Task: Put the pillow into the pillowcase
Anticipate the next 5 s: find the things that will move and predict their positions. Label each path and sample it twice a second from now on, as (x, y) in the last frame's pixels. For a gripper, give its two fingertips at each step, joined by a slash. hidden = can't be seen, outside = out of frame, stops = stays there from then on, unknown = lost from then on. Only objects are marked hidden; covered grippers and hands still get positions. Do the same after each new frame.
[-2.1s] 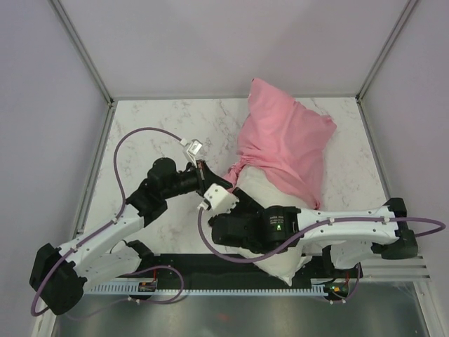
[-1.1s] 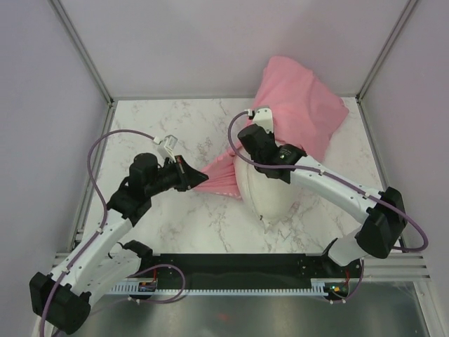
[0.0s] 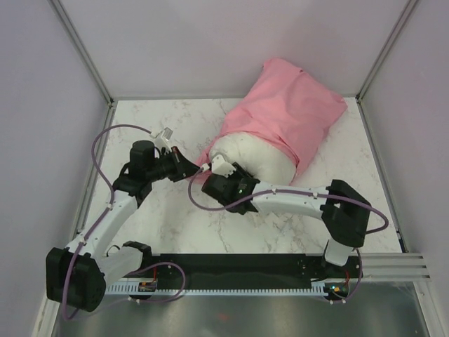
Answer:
white pillow: (279, 128) (276, 125) (273, 121) (270, 118) (269, 117) (270, 117) (273, 119) (283, 126) (295, 132) (316, 138) (339, 143)
pink pillowcase: (286, 118) (281, 116) (277, 114) (273, 113) (273, 112) (274, 113) (269, 124) (272, 131) (278, 138) (298, 144) (329, 148)
robot's left gripper: (201, 169)/(201, 169) (191, 169)/(191, 169) (176, 171)/(189, 162) (194, 176)/(208, 167) (211, 163)/(222, 154) (229, 149)/(229, 149) (219, 164)/(219, 164) (198, 170)/(198, 170) (184, 173)/(184, 173) (178, 177)/(178, 177) (181, 176)/(186, 175)
robot's right gripper: (244, 180)/(251, 174) (256, 153)/(256, 153) (240, 137)/(240, 137) (229, 130)/(229, 130) (229, 124)/(229, 124) (230, 128)/(230, 128) (237, 127)/(237, 127) (241, 124)/(241, 124) (261, 135)/(261, 135) (277, 139)/(277, 139) (284, 158)/(284, 158)

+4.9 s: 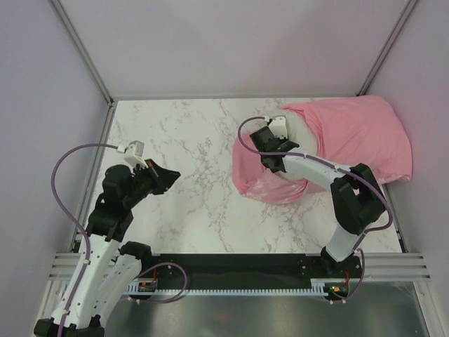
white pillow: (338, 143) (341, 145) (341, 146) (341, 146) (341, 146) (334, 148) (320, 150) (319, 151) (323, 154) (320, 154) (319, 150)
pink pillowcase: (328, 147) (331, 151) (331, 152) (331, 152) (331, 151) (327, 151) (319, 154) (315, 157) (312, 160) (311, 160) (310, 155)
robot's left gripper: (179, 172)/(179, 172) (210, 185)/(227, 186) (246, 165)/(264, 168) (260, 162)/(272, 163) (253, 158)/(253, 158) (239, 149)/(239, 149) (234, 152)/(234, 152) (224, 150)/(224, 150) (238, 150)/(238, 150) (227, 145)/(227, 145) (250, 140)/(250, 140)
robot's right gripper: (287, 153)/(287, 153) (286, 160)/(286, 160) (287, 164)/(287, 164) (288, 163)/(288, 163) (291, 159)/(291, 159) (278, 165)/(291, 164) (272, 127)/(285, 125) (244, 164)/(246, 163) (238, 165)/(242, 164) (260, 137)/(269, 136) (258, 174)/(258, 174)

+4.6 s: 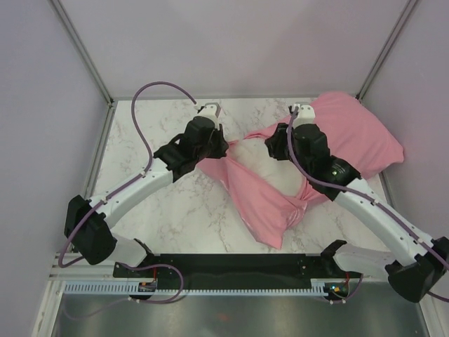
white pillow: (320, 154) (319, 149) (317, 143) (312, 136) (310, 138) (302, 142) (282, 150) (272, 146) (273, 146) (275, 146) (277, 147)
pink pillowcase: (311, 160) (310, 154) (308, 146) (304, 137) (303, 140) (294, 144) (276, 152) (267, 147) (268, 147) (271, 147) (274, 147)
robot's left gripper: (227, 145)/(227, 145) (253, 138)/(253, 138) (243, 96)/(243, 96) (220, 119)/(238, 118) (226, 150)/(243, 152) (216, 176)/(216, 176) (201, 178)/(201, 178) (155, 166)/(155, 166) (159, 180)/(173, 169) (174, 190)/(185, 177) (199, 163)/(199, 163)
robot's right gripper: (267, 141)/(273, 140) (259, 171)/(259, 171) (277, 159)/(290, 158) (278, 153)/(290, 152) (270, 130)/(280, 130) (253, 136)/(253, 136) (247, 168)/(266, 163) (315, 162)/(337, 174) (329, 175)/(344, 195) (338, 170)/(342, 182) (345, 163)/(345, 163)

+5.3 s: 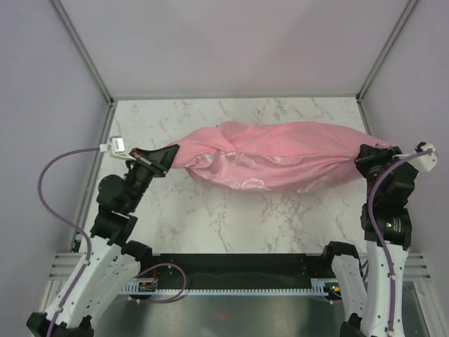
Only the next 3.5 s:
white pillow: (277, 155) (257, 179) (244, 169) (240, 157) stops
pink pillowcase: (274, 155) (256, 179) (243, 169) (240, 157) stops
robot's left gripper: (177, 144)/(177, 144) (135, 121)/(135, 121) (147, 112)/(167, 98) (193, 98)/(210, 91) (207, 139)/(218, 128) (191, 131)/(207, 127) (164, 172)/(183, 175) (165, 179)/(184, 183)
robot's right gripper: (365, 145)/(365, 145) (370, 112)/(371, 113) (338, 89)/(356, 103) (274, 78)/(282, 86) (258, 120)/(261, 131) (284, 102)/(297, 105) (310, 158)/(332, 160) (314, 164)/(337, 168)

